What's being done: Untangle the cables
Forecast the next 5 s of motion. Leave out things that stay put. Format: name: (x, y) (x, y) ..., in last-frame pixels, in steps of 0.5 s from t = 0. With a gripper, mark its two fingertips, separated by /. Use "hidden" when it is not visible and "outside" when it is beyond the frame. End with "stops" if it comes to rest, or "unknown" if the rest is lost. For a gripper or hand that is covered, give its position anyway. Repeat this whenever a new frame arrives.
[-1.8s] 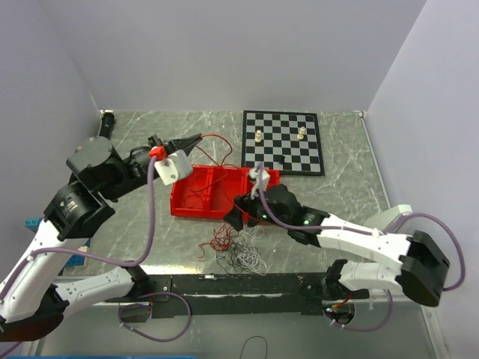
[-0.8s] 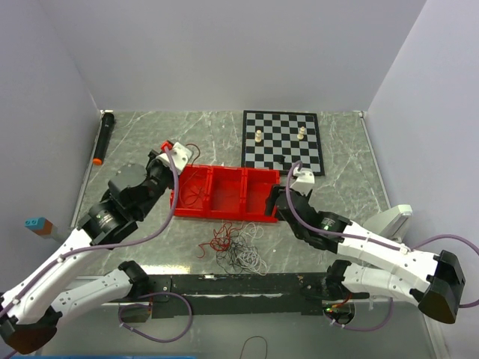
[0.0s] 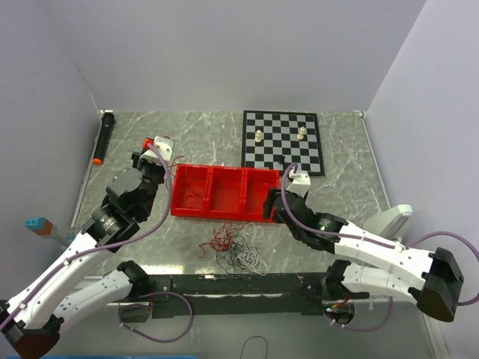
robot's left gripper: (155, 148)/(155, 148) (155, 153)/(155, 153) (182, 162)/(182, 162) (193, 159)/(193, 159) (193, 180)/(197, 186) (196, 161)/(209, 184) (218, 221)/(218, 238) (225, 231)/(225, 233) (224, 226)/(224, 226) (222, 224)/(222, 237) (223, 231)/(223, 235)
robot's right gripper: (265, 204)/(284, 205) (262, 205)/(281, 206) (265, 208)/(283, 208) (265, 206)/(283, 208) (268, 208)/(286, 209) (265, 208)/(283, 208) (260, 214)/(276, 212) (259, 217)/(274, 214) (246, 238)/(259, 230) (243, 249)/(255, 240) (244, 249)/(255, 241)

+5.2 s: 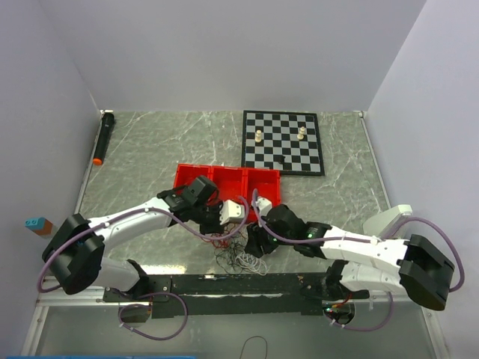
thin red cable: (220, 237) (223, 211) (206, 182) (201, 186) (196, 190) hidden hidden hidden hidden (193, 192) hidden
thin black cable: (231, 251) (231, 249) (231, 249) (231, 249) (231, 249) (231, 249) (231, 249) (231, 249) (231, 246) (236, 231) (232, 225)
thin black cable: (234, 254) (234, 251) (234, 251) (234, 251) (234, 251) (234, 251) (234, 251) (234, 251) (234, 249) (240, 239) (237, 235)
thin black cable: (233, 257) (232, 254) (232, 254) (232, 254) (232, 254) (232, 254) (232, 254) (232, 254) (233, 252) (241, 242) (238, 238)
thin white cable: (248, 254) (248, 254) (247, 253) (247, 253) (247, 253) (247, 253) (247, 253) (247, 253) (246, 252) (246, 242) (240, 238)
robot's left gripper: (223, 233)/(223, 233) (231, 213)/(231, 213) (209, 164)/(209, 164) (195, 167)/(195, 167) (190, 187)/(190, 188) (189, 170)/(204, 190) (224, 220)/(222, 241) (226, 233)/(224, 245) (226, 234)/(226, 234) (234, 199)/(234, 199) (227, 200)/(227, 200)
robot's right gripper: (245, 250)/(254, 243) (243, 248)/(246, 246) (249, 249)/(253, 247) (252, 246)/(256, 244) (252, 243)/(257, 241) (253, 242)/(258, 239) (252, 248)/(258, 245) (252, 252)/(258, 248) (253, 250)/(254, 249) (258, 251)/(258, 251) (252, 232)/(263, 224)

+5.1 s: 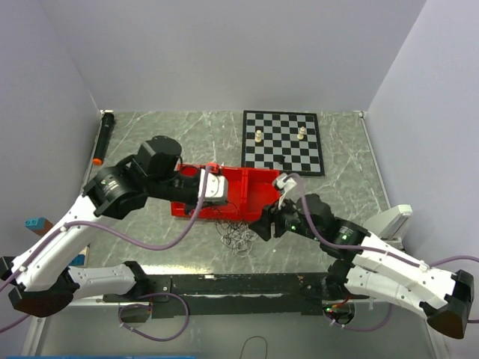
thin black cable: (231, 224) (231, 224) (232, 222) (236, 213) (241, 192) (235, 144) (215, 89) (211, 85) (222, 120) (233, 154) (233, 177)
thin black cable: (237, 235) (236, 236) (236, 235) (239, 234) (242, 235) (251, 232) (257, 219) (257, 222) (257, 229) (258, 236) (262, 239)
thin black cable: (238, 238) (237, 239) (237, 238) (240, 237) (241, 238) (248, 235) (253, 224) (253, 228) (253, 232) (254, 236) (256, 237)
thin white cable: (239, 238) (237, 239) (238, 238) (240, 238) (242, 239) (247, 236) (246, 228) (245, 233) (247, 234) stops
robot's left gripper: (227, 204)/(227, 204) (231, 204)/(231, 204) (233, 201)/(233, 201) (241, 189)/(241, 189) (246, 155)/(246, 155) (229, 94)/(229, 94) (182, 22)/(182, 22) (157, 4)/(157, 4) outside (236, 114)/(236, 114) (234, 138)/(234, 138)
robot's right gripper: (249, 225)/(261, 215) (242, 222)/(252, 209) (241, 218)/(251, 207) (233, 209)/(241, 204) (238, 223)/(246, 218) (246, 233)/(255, 229) (246, 236)/(258, 230) (250, 240)/(259, 235) (253, 243)/(263, 238) (256, 237)/(265, 233) (258, 230)/(265, 226)

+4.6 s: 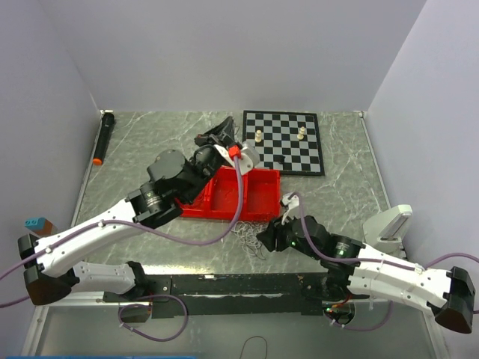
thin black cable: (235, 159) (233, 180) (231, 194) (229, 198) (228, 199) (228, 199) hidden hidden (225, 197) hidden hidden
robot's left gripper: (234, 119)/(234, 119) (235, 139)/(235, 139) (241, 152)/(241, 152) (232, 160)/(244, 181) (241, 171)/(248, 195) (232, 195)/(235, 213) (232, 191)/(232, 191) (221, 190)/(221, 191) (228, 168)/(236, 185) (264, 207)/(262, 223) (271, 223)/(266, 234)
robot's right gripper: (257, 236)/(265, 231) (258, 229)/(266, 225) (261, 224)/(269, 220) (266, 221)/(275, 219) (272, 220)/(282, 219) (272, 220)/(281, 219) (270, 222)/(279, 221) (269, 222)/(278, 220) (270, 223)/(279, 221) (284, 218)/(293, 218) (290, 215)/(299, 215)

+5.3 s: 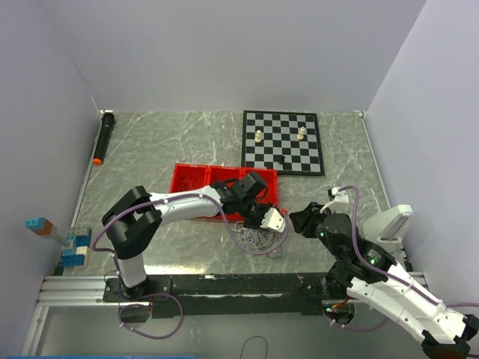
thin black cable: (267, 240) (267, 240) (270, 235) (256, 208) (250, 198) (232, 196) (225, 197) (225, 197) hidden hidden hidden
robot's left gripper: (271, 225)/(268, 232) (271, 228)/(270, 232) (269, 219)/(269, 219) (258, 202)/(258, 202) (244, 184)/(244, 184) (226, 173)/(226, 173) (221, 178)/(221, 178) (222, 171)/(235, 190) (260, 218)/(256, 240) (251, 221)/(250, 231) (245, 222)/(245, 238)
robot's right gripper: (290, 215)/(299, 215) (290, 215)/(299, 215) (287, 214)/(297, 214) (264, 201)/(278, 197) (261, 203)/(275, 199) (273, 206)/(286, 204) (274, 207)/(288, 205) (274, 209)/(288, 208) stops

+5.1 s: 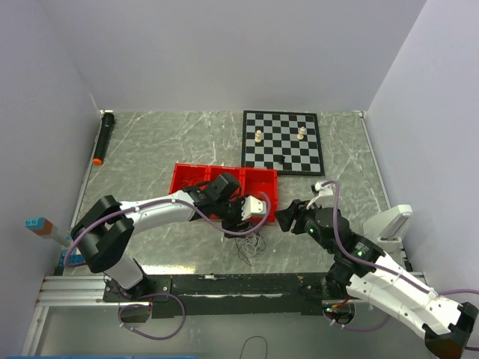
thin black cable: (251, 243) (251, 244) (243, 240) (249, 231) (252, 201) (240, 153) (234, 154) (229, 155) (226, 165) (221, 171) (219, 171)
robot's left gripper: (245, 221)/(245, 237) (241, 222)/(242, 233) (246, 226)/(246, 226) (254, 205)/(254, 205) (251, 161)/(251, 161) (243, 117)/(243, 117) (222, 134)/(222, 134) (214, 122)/(214, 122) (213, 144)/(213, 144) (205, 147)/(205, 147) (205, 151)/(205, 151)
robot's right gripper: (275, 213)/(288, 211) (274, 214)/(288, 212) (274, 214)/(287, 212) (272, 215)/(285, 213) (265, 210)/(280, 207) (263, 209)/(278, 206) (264, 209)/(278, 206) (265, 210)/(278, 207) (264, 211)/(278, 208) stops

